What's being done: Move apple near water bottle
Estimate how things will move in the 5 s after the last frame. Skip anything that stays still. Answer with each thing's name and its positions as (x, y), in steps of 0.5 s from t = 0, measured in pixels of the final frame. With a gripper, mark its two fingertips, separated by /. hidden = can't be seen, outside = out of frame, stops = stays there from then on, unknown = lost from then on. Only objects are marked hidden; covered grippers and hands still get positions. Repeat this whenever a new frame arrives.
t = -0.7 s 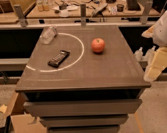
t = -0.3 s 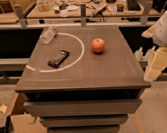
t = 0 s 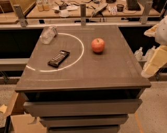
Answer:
robot gripper with yellow fingers: (143, 75)/(145, 34) (140, 66)/(151, 31) (138, 60)/(151, 30) (134, 58)/(146, 30) (127, 59)/(137, 31) (119, 58)/(130, 32) (111, 57)/(121, 33) (103, 56)/(112, 34) (97, 55)/(106, 36) (93, 53)/(100, 38) (92, 51)/(97, 39)

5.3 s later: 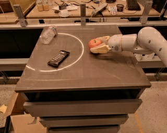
red apple: (95, 46) (86, 37) (78, 32) (71, 29) (62, 33) (62, 33) (61, 33) (61, 34) (63, 36) (62, 36) (62, 37)
robot gripper with yellow fingers: (91, 50)/(96, 39) (82, 41)/(87, 31) (74, 36)/(79, 26) (67, 33)/(72, 23) (59, 37)/(64, 27) (58, 37)/(64, 27) (58, 37)/(63, 27) (58, 38)/(63, 27) (59, 41)/(66, 25) (62, 39)/(70, 23) (73, 32)/(84, 16)

